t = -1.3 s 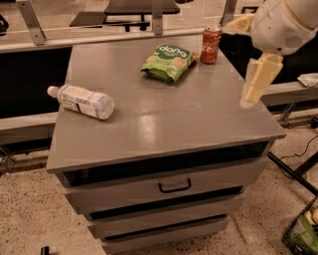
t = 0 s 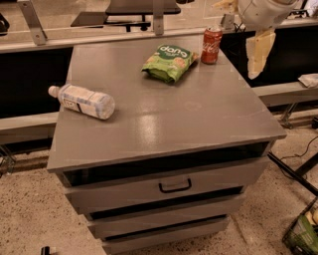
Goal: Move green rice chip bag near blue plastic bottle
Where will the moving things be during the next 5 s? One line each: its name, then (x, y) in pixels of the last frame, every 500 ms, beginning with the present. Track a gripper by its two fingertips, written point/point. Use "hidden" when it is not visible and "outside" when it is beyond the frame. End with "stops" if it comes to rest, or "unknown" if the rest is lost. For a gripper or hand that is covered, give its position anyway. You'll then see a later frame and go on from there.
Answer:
green rice chip bag: (169, 63) (169, 63) (169, 63) (169, 63) (169, 63) (169, 63) (169, 63) (169, 63) (169, 63) (167, 62) (162, 61)
robot gripper: (211, 7)/(252, 78) (192, 10)/(238, 69) (173, 13)/(223, 61) (162, 23)/(211, 65) (154, 30)/(204, 66) (152, 34)/(202, 68) (147, 39)/(196, 71) (144, 46)/(190, 73) (147, 54)/(187, 75) (151, 59)/(182, 72) (151, 58)/(173, 67)

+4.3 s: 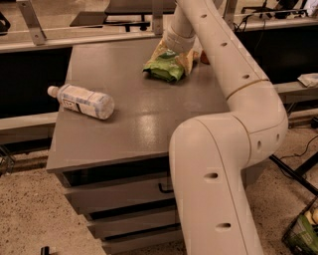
green rice chip bag: (170, 63) (164, 61) (162, 59) (160, 56) (157, 52) (151, 45) (146, 43) (143, 49) (138, 55) (135, 65) (133, 72)
robot gripper: (151, 59)/(187, 75) (151, 59)/(175, 69) (151, 56)/(172, 65) (150, 52)/(170, 62) (148, 46)/(167, 58) (144, 38)/(163, 52) (140, 36)/(159, 51) (135, 42)/(156, 56) (130, 50)/(154, 61) (127, 63)/(153, 71) (126, 70)/(152, 76)

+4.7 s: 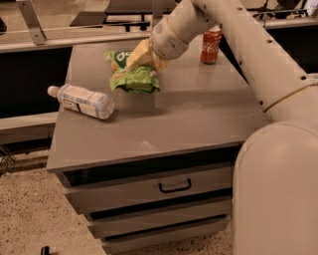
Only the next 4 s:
green rice chip bag: (134, 71) (133, 72) (130, 75) (128, 79) (131, 82) (132, 85) stops
robot gripper: (126, 70)/(153, 76) (126, 70)/(152, 76) (122, 74)/(149, 78) (121, 79)/(147, 80) (126, 80)/(149, 80) (111, 72)/(156, 83) (105, 64)/(160, 82) (107, 53)/(166, 78) (120, 39)/(180, 72)

